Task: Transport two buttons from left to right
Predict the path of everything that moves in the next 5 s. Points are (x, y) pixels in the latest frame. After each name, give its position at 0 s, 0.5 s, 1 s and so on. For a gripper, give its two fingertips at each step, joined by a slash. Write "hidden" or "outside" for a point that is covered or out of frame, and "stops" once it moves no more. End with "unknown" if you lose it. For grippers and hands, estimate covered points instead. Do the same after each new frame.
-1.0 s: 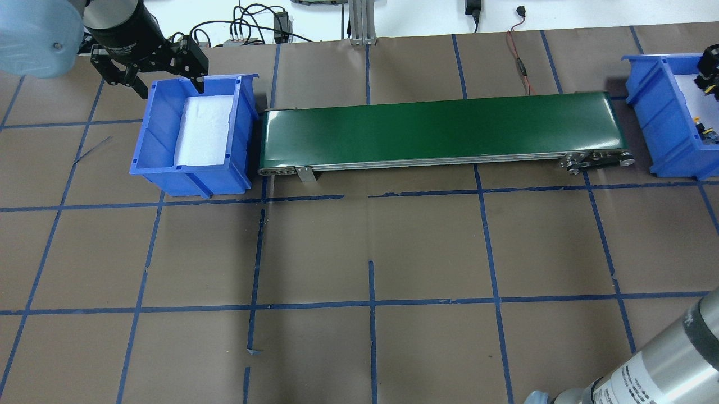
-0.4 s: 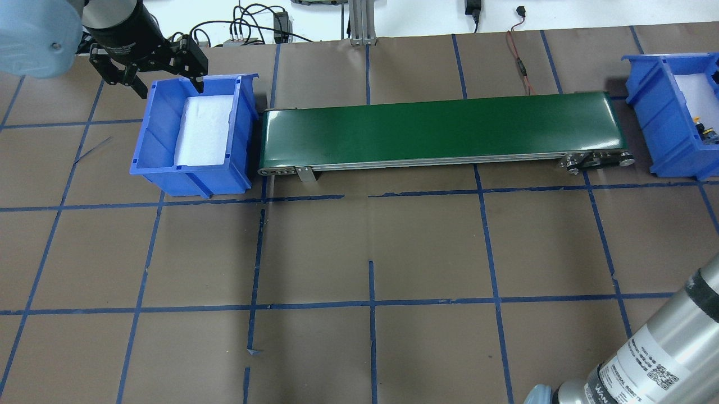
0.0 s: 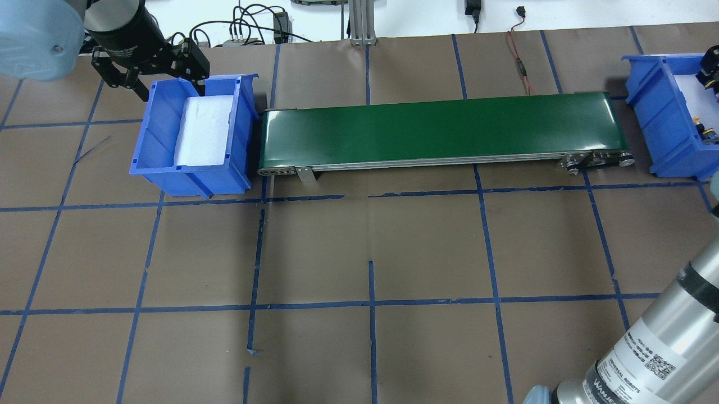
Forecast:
red-capped push button: (717, 89) (703, 93) (697, 94) (693, 96) stops
robot's right gripper: (704, 77)/outside (690, 83)/(707, 78) (682, 88)/(698, 83) (679, 89)/(695, 84) (680, 88)/(696, 83) (683, 87)/(701, 82) (689, 83)/(707, 78) (709, 55)/outside (632, 21)/(650, 12) (544, 12)/(567, 3) (500, 47)/(549, 35)

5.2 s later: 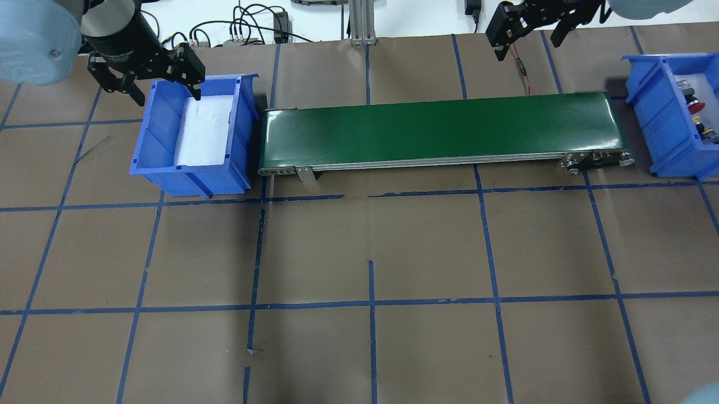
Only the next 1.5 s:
robot's right gripper: (501, 55)/(553, 43) (505, 88)/(563, 81) (507, 107)/(567, 103) (508, 109)/(567, 105)

